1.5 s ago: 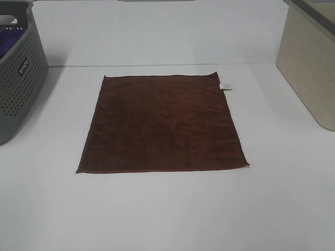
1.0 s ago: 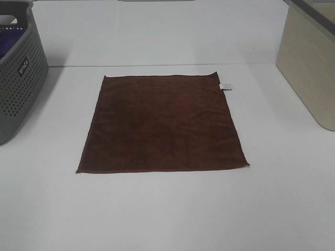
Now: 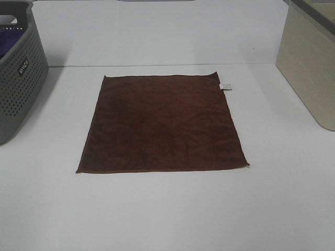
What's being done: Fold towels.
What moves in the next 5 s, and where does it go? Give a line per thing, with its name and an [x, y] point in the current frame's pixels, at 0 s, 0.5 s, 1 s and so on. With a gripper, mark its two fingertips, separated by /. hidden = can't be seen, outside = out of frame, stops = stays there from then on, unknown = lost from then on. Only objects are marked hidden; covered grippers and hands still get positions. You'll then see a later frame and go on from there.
left gripper: outside outside outside outside outside outside outside outside outside [59, 106]/[59, 113] [76, 119]/[63, 134]
right gripper: outside outside outside outside outside outside outside outside outside [263, 88]/[264, 95] [258, 106]/[272, 118]

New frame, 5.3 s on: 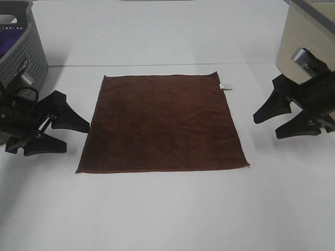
brown towel: [162, 124] [163, 123] [164, 122] [165, 127] [169, 151] [168, 136] [167, 120] [167, 114] [167, 117] stops
left gripper: [89, 128]/[66, 148] [99, 136]/[84, 150] [109, 144]/[101, 153] [114, 157]/[112, 162] [106, 195]/[102, 199] [106, 160]/[103, 164] [120, 96]/[117, 99] [121, 89]/[118, 92] [124, 105]/[120, 109] [126, 97]/[101, 108] [122, 103]/[99, 115]
right gripper: [255, 120]/[277, 135] [242, 132]/[258, 143] [230, 144]/[238, 151] [224, 160]/[228, 164] [239, 195]/[244, 199] [234, 162]/[238, 166] [224, 102]/[227, 106] [218, 95]/[221, 99] [218, 101]/[221, 105] [212, 98]/[239, 107] [220, 104]/[249, 113]

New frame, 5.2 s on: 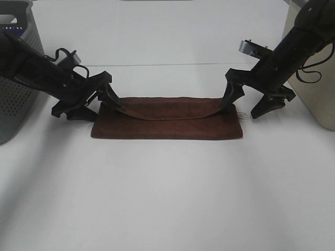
brown towel: [167, 118] [156, 115] [161, 110] [172, 112] [177, 112] [177, 112] [178, 113] [183, 113] [187, 113] stops
left gripper: [120, 105]/[98, 118] [107, 102]/[98, 108] [130, 77]/[125, 81] [176, 85]/[171, 88] [200, 81]/[176, 93] [154, 56]/[124, 68] [134, 59]/[105, 71] [133, 60]/[104, 72] [130, 58]/[100, 68] outside outside
right gripper: [223, 107]/[253, 116] [224, 109]/[255, 117] [224, 110]/[255, 118] [224, 112]/[255, 119] [221, 109]/[252, 118] [189, 71]/[212, 90] [172, 77]/[194, 94] [189, 78]/[211, 94] [208, 73]/[230, 88] [250, 107]/[265, 120] [287, 137]/[295, 147]

